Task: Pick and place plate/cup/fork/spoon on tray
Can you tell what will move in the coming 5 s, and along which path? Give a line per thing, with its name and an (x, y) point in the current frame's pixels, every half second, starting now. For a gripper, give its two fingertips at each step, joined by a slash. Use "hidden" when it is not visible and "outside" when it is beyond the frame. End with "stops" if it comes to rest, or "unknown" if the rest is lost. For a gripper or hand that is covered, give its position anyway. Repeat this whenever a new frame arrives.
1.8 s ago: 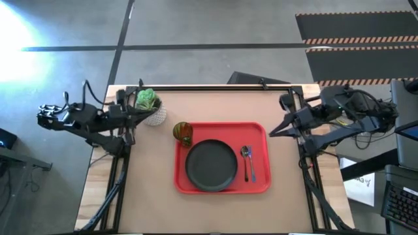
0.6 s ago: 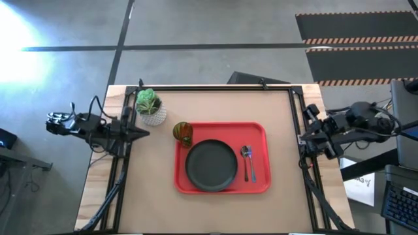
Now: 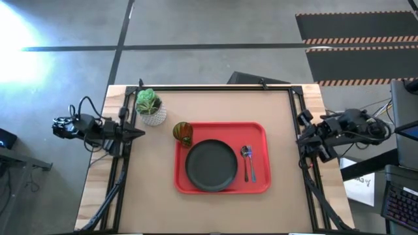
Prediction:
robot's left gripper: (147, 134)/(147, 134) (154, 139)/(154, 139) (155, 139)/(155, 139) (156, 138)/(156, 138) (158, 139)/(158, 139) (158, 132)/(158, 132) (157, 152)/(157, 152) (162, 155)/(162, 155) (165, 142)/(165, 142) (165, 132)/(165, 132) (166, 137)/(166, 137)
robot's right gripper: (294, 142)/(294, 142) (282, 148)/(282, 148) (281, 150)/(281, 150) (276, 149)/(276, 149) (276, 146)/(276, 146) (276, 143)/(276, 143) (272, 147)/(272, 147) (272, 148)/(272, 148) (272, 139)/(272, 139) (271, 128)/(271, 128) (264, 138)/(264, 138)

